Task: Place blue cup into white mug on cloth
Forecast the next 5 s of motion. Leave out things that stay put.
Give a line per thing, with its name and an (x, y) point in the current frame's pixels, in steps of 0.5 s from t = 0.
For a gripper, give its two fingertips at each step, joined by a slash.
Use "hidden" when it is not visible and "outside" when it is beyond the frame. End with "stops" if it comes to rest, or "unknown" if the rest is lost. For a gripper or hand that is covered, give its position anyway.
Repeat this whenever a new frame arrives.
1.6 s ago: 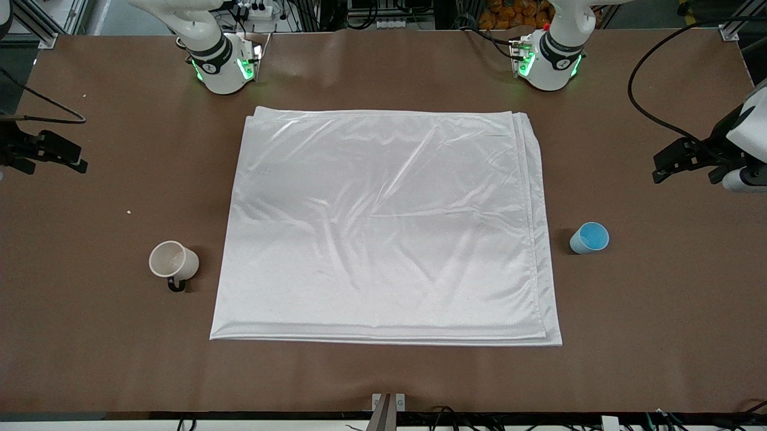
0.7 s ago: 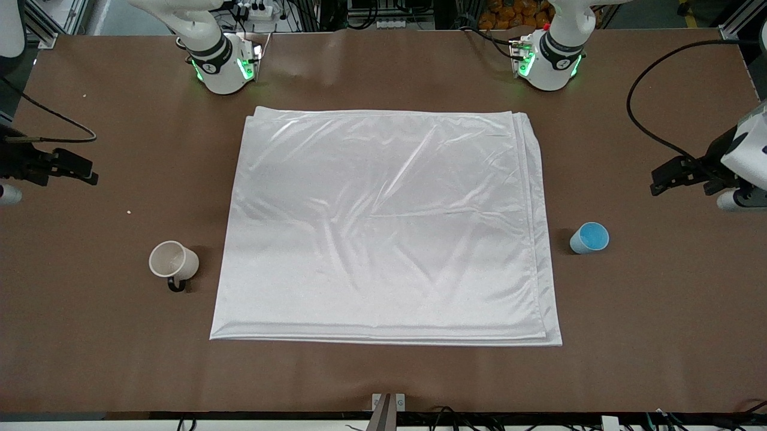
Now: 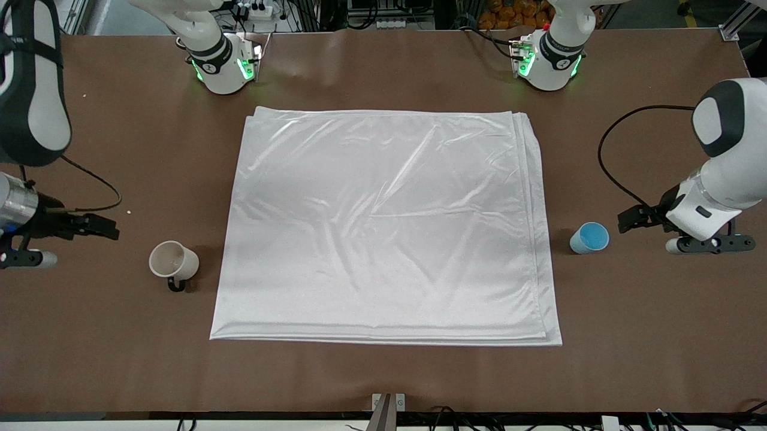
white mug with black handle: (174, 262) (174, 262) (174, 262) (174, 262) (174, 262) (175, 256) (178, 252) (200, 251) (247, 245) (295, 238) (346, 235)
robot's left gripper: (622, 230)/(662, 228) (609, 230)/(646, 228) (603, 239)/(638, 236) (593, 238)/(626, 235) (588, 239)/(620, 236) (587, 241)/(618, 238) (588, 241)/(611, 239) (595, 241)/(596, 241) (599, 245)/(601, 245) (606, 247)/(607, 247) (589, 240)/(590, 240)
robot's right gripper: (74, 235)/(116, 235) (96, 286)/(134, 287) (143, 297)/(177, 295) (154, 295)/(187, 293) (161, 285)/(192, 283) (169, 271)/(189, 268) (174, 269)/(180, 268) (186, 278)/(192, 277) (236, 268)/(243, 269) (282, 257)/(289, 259) (340, 251)/(346, 255)

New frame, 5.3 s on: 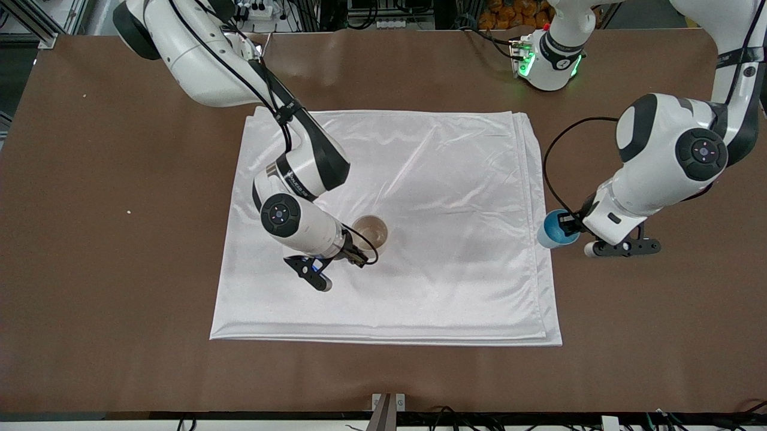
blue cup: (557, 229) (519, 219) (481, 213) (442, 206) (414, 206) (399, 217) (384, 227) (380, 235) stops
robot's left gripper: (567, 233)/(568, 232) (528, 222)/(530, 222) (473, 207)/(474, 207) (450, 205)/(452, 204) (417, 206)/(419, 205) (404, 222)/(406, 222) (392, 230)/(394, 229) (390, 231)/(397, 231) (384, 239)/(415, 236) (433, 230)/(473, 224) (501, 212)/(547, 206)
robot's right gripper: (355, 251)/(360, 255) (364, 252)/(369, 256) (366, 252)/(371, 256) (352, 248)/(369, 263) (261, 260)/(290, 276) (192, 281)/(223, 289) (180, 269)/(212, 275) (173, 229)/(205, 234) (144, 214)/(179, 217) (126, 192)/(164, 194) (86, 165)/(129, 165)

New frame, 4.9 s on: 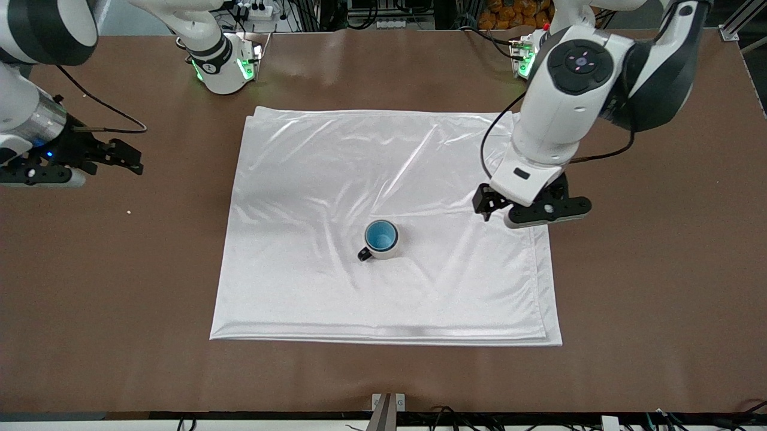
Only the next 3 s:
robot's left gripper: (486, 217)/(530, 211) (556, 198)/(601, 188) (587, 192)/(631, 182) (598, 186)/(644, 179) (600, 185)/(647, 179) (623, 177)/(673, 176) (626, 177)/(676, 176)
robot's right gripper: (98, 171)/(140, 170) (68, 159)/(114, 159) (63, 159)/(108, 159) (60, 159)/(106, 159) stops

